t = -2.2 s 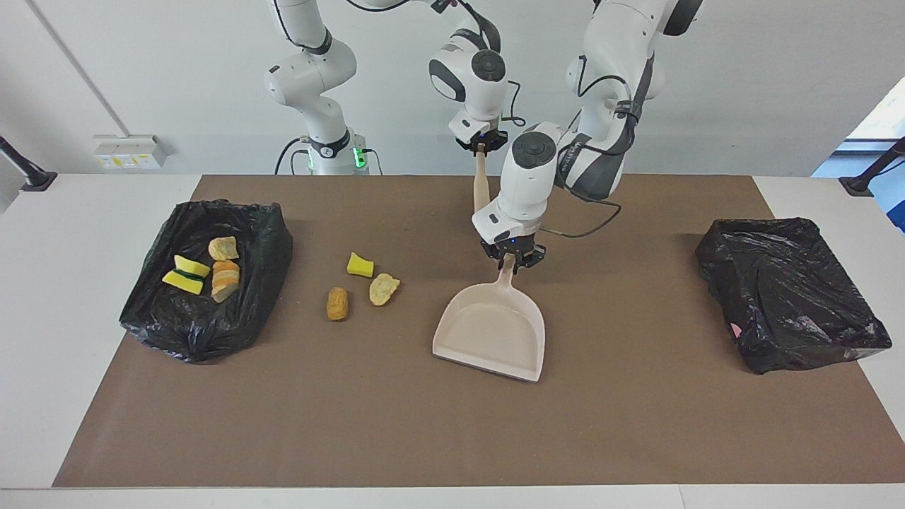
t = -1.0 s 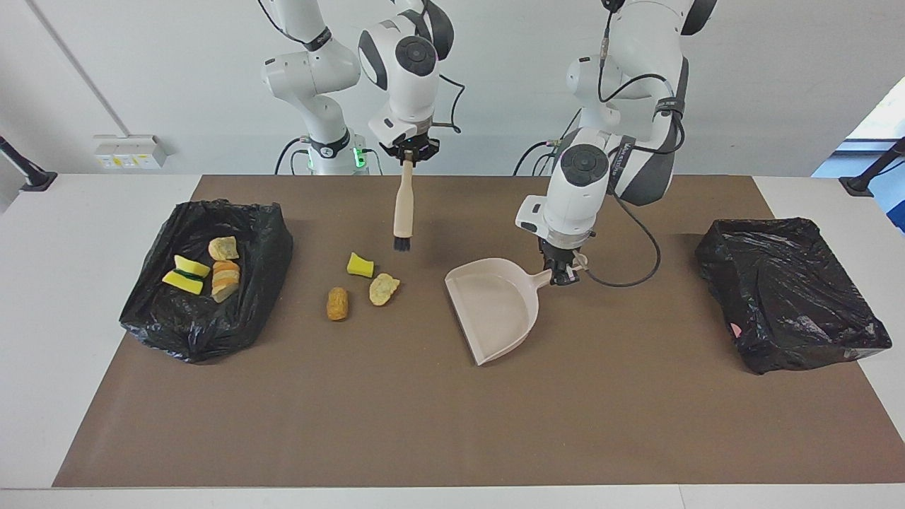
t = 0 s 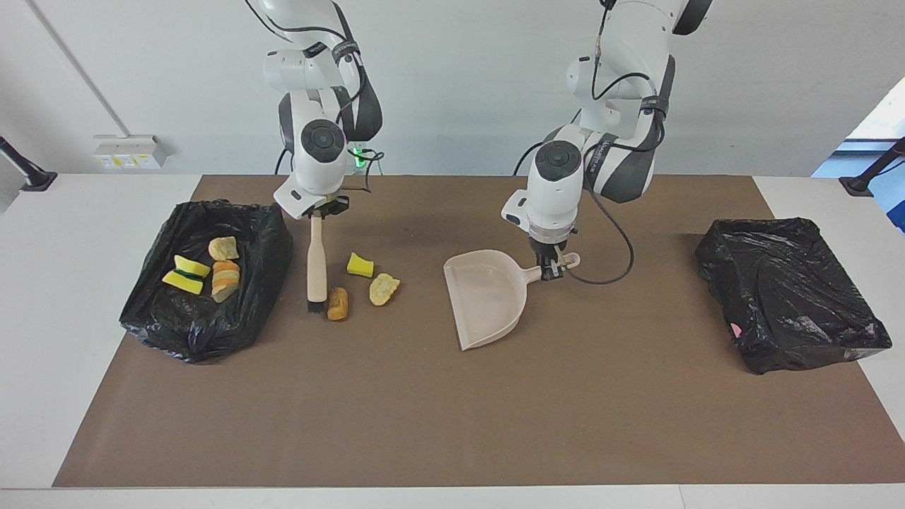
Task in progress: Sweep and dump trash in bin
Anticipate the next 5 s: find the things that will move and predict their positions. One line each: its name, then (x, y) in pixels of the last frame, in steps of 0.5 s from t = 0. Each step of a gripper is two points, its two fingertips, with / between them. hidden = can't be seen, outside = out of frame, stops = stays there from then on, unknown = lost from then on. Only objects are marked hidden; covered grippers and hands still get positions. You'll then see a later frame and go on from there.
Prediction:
beige dustpan: (492, 294) (486, 283) (485, 279) (485, 279) (485, 280) (485, 280) (485, 276) (484, 263) stops
beige hand brush: (317, 263) (327, 274) (370, 273) (407, 262) (439, 250) (451, 243) (419, 231) (380, 220) (370, 216) (385, 220) (410, 223)
yellow sponge piece: (361, 264) (361, 264) (383, 256) (397, 248) (403, 245) (403, 245) (403, 245) (403, 245) (403, 245) (407, 245) (428, 244)
orange-brown nugget: (337, 304) (344, 304) (389, 296) (433, 285) (469, 276) (480, 279) (479, 275) (478, 262) stops
pale bread piece: (383, 288) (383, 288) (407, 280) (433, 268) (459, 257) (477, 258) (474, 256) (475, 245) stops
robot's left gripper: (542, 267)/(546, 279) (533, 258)/(536, 269) (532, 255)/(536, 266) (532, 256)/(536, 267) (533, 257)/(536, 268) (532, 257)/(536, 268) (532, 256)/(536, 266) (530, 242)/(533, 252) stops
robot's right gripper: (311, 215)/(322, 215) (317, 230)/(328, 230) (358, 228)/(368, 227) (394, 216)/(404, 214) (433, 202)/(442, 200) (451, 195)/(461, 192) (410, 179)/(420, 178) (375, 169)/(386, 169) (369, 170)/(379, 171) (385, 175)/(394, 176) (412, 182)/(421, 183)

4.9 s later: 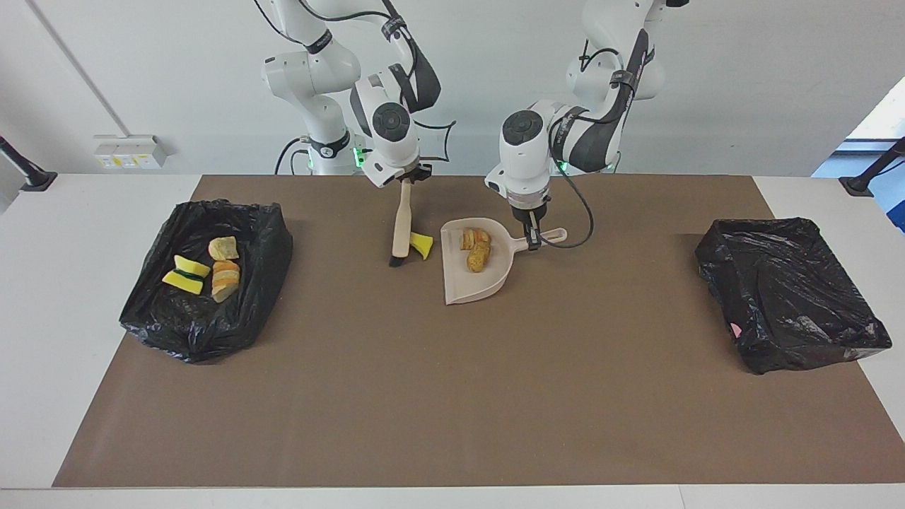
beige dustpan: (484, 257) (485, 258) (489, 261) (494, 265) (502, 268) (532, 277) (615, 284) (733, 272) (809, 257) (849, 253) (866, 245)
beige hand brush: (402, 223) (443, 222) (470, 218) (465, 213) (457, 206) (457, 200) (461, 199) (455, 205) stops
yellow sponge piece: (420, 245) (459, 245) (484, 252) (482, 254) (484, 262) (511, 271) (595, 277) (711, 267) (780, 256) (797, 257) (778, 260)
orange-brown nugget: (477, 256) (483, 260) (498, 271) (502, 273) (511, 277) (543, 285) (634, 289) (756, 276) (825, 261) (822, 264) (756, 269)
pale bread piece: (474, 239) (479, 241) (492, 247) (495, 250) (503, 254) (531, 262) (611, 264) (719, 253) (788, 239) (806, 234) (781, 228)
robot's left gripper: (530, 239)/(532, 249) (530, 239)/(532, 249) (538, 244)/(541, 254) (542, 246)/(545, 257) (545, 249)/(548, 259) (577, 255)/(581, 266) (676, 250)/(684, 261) (797, 233)/(810, 243) (889, 208)/(903, 218) outside outside
robot's right gripper: (403, 180)/(413, 181) (450, 179)/(460, 179) (473, 176)/(482, 175) (457, 169)/(467, 168) (444, 160)/(454, 159) (446, 155)/(456, 154) (451, 159)/(461, 159) (445, 165)/(454, 165) stops

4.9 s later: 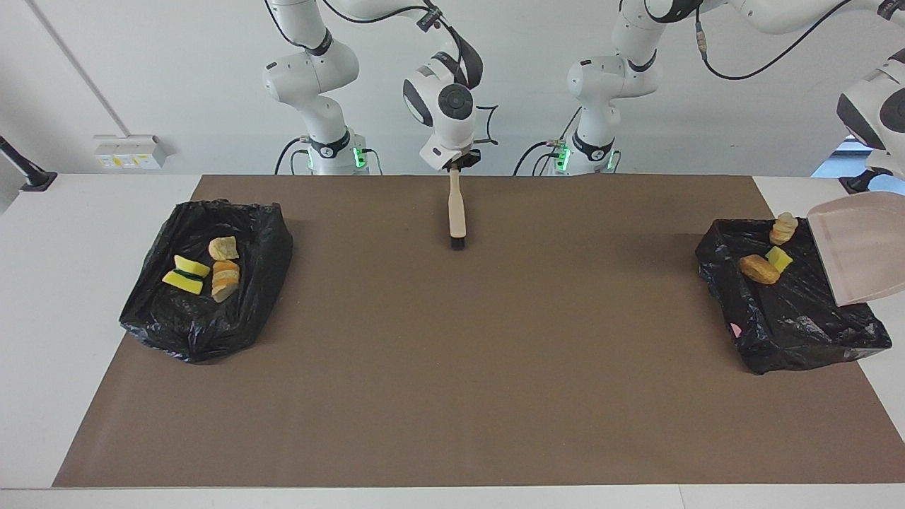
beige dustpan: (867, 246) (864, 239) (781, 286) (676, 314) (595, 333) (520, 334) (472, 334) (458, 342) stops
robot's left gripper: outside outside (852, 230)/(868, 240) (713, 253)/(728, 261) (605, 265)/(620, 269) (523, 272)/(536, 274) (468, 277)/(481, 278) (456, 284)/(469, 285) (446, 281)/(478, 285) (479, 276)/(520, 276) (574, 245)/(619, 243)
robot's right gripper: (449, 170)/(458, 169) (445, 171)/(464, 171) (447, 184)/(480, 181) (425, 217)/(462, 216) (388, 230)/(429, 233) (349, 223)/(394, 226) (339, 221)/(385, 223) (338, 221)/(385, 223) (337, 219)/(384, 221) (318, 215)/(367, 218) (257, 194)/(310, 197)

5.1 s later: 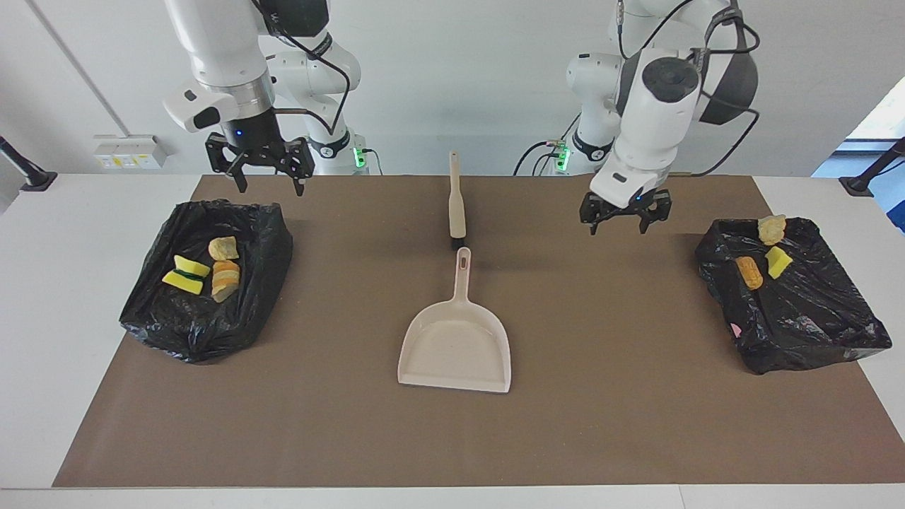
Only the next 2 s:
robot's left gripper: (597, 230)/(643, 228) (674, 178)/(725, 178) (695, 160)/(750, 162) (689, 151)/(744, 154) (685, 146)/(739, 148)
robot's right gripper: (244, 189)/(296, 192) (201, 164)/(254, 168) stops

